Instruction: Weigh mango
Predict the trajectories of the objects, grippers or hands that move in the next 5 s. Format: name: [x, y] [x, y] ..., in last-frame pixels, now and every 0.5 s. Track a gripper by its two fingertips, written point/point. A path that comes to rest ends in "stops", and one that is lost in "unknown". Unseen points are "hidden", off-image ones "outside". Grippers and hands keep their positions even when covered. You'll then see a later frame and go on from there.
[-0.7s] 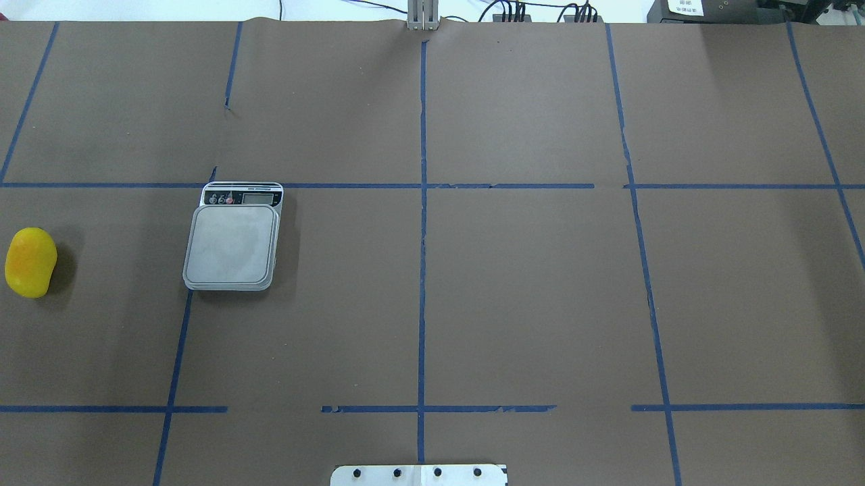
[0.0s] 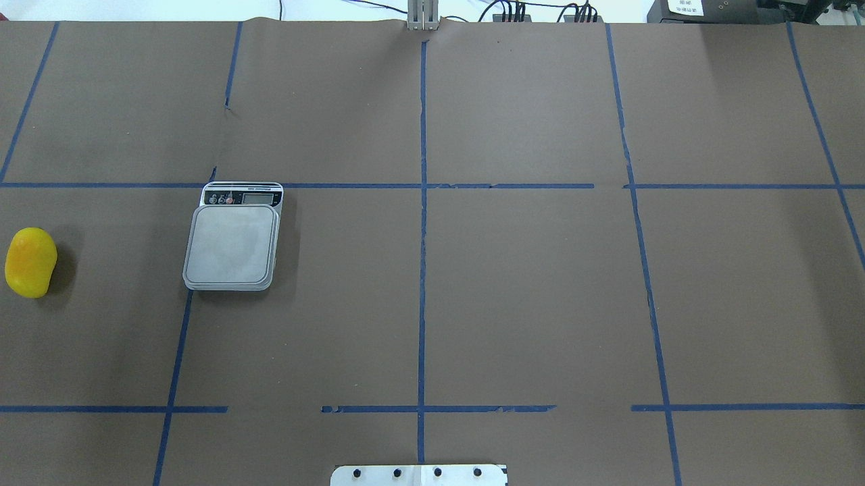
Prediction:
yellow mango: [31, 262] [31, 262] [31, 262] [31, 262] [31, 261] [31, 259] [43, 248] [94, 204] [140, 208] [184, 220] [211, 226]
black robot gripper: outside outside outside [3, 257]/[49, 255] [3, 257]/[51, 257] [5, 257]/[54, 259] [18, 245]/[69, 249] [70, 198]/[120, 202] [116, 203]/[164, 206] [162, 215]/[208, 218] [184, 217]/[231, 218]

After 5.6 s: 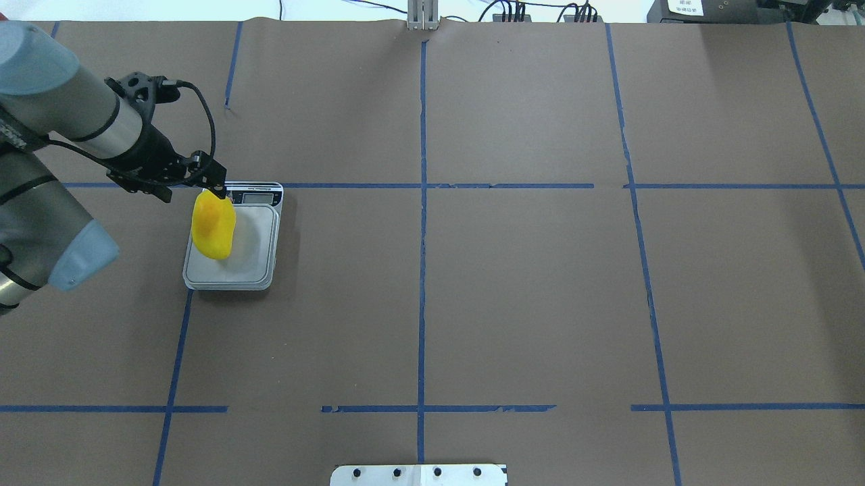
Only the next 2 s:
black robot gripper: [166, 197]/[222, 193] [25, 151]/[88, 155] outside outside outside

